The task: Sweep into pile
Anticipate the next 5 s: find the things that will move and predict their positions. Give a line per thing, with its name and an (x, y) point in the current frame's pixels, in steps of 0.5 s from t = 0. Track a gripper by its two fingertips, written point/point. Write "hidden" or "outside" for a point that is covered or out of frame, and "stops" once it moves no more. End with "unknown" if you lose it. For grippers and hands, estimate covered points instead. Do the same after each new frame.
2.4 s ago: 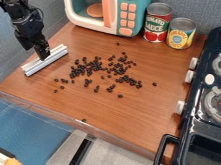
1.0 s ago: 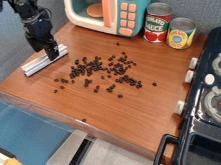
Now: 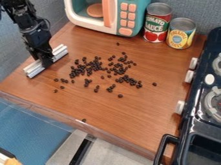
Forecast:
silver aluminum bar: (46, 61) (47, 64) (47, 70) (53, 71) (59, 73) (66, 73) (80, 70) (93, 71) (104, 70) (108, 69) (101, 67)
dark coffee beans: (103, 72) (103, 72) (103, 72) (103, 72) (104, 72) (104, 72) (109, 71) (114, 71) (120, 72) (122, 72) (123, 72)
black robot gripper: (49, 66)/(42, 60) (50, 69)/(43, 62) (51, 74)/(44, 68) (58, 77)/(49, 73) (65, 79)/(55, 77) (73, 79)/(62, 79) (88, 76)/(76, 76) (100, 76)/(89, 77) (112, 74)/(100, 76) (115, 74)/(104, 76) (108, 71)/(97, 72)

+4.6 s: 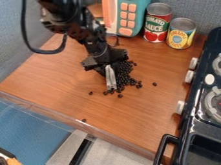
silver aluminum bar: (109, 69) (100, 69) (92, 75) (92, 83) (89, 79) (86, 73) (81, 74) (75, 86) (75, 91) (83, 86) (91, 81)
black robot gripper: (116, 74)/(105, 75) (107, 72)/(95, 74) (100, 79)/(88, 81) (99, 86)/(88, 88) (97, 81)/(86, 85) (94, 75)/(82, 79) (90, 76)/(77, 81) (85, 88)/(71, 94) (85, 93)/(71, 99) (92, 87)/(80, 93) (100, 82)/(88, 87)

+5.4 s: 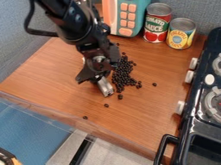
silver aluminum bar: (98, 76) (101, 73) (91, 72) (75, 64) (65, 56) (61, 49) (70, 47) (78, 45) (91, 41) (100, 45) (107, 52)
black robot gripper: (106, 77)/(95, 83) (109, 74)/(98, 79) (100, 74)/(87, 80) (84, 66)/(71, 72) (72, 59)/(61, 59) (65, 53)/(57, 48) (71, 52)/(66, 45) (78, 50)/(75, 42) (92, 46)/(88, 39) (100, 51)/(96, 43) (106, 58)/(103, 50)

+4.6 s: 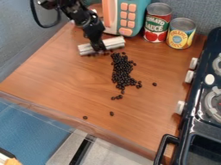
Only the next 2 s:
silver aluminum bar: (102, 46) (108, 54) (111, 58) (112, 61) (113, 62)
black robot gripper: (102, 52)/(98, 44) (107, 60)/(104, 51) (110, 64)/(107, 56) (112, 67)/(108, 59) (113, 69)/(109, 61)

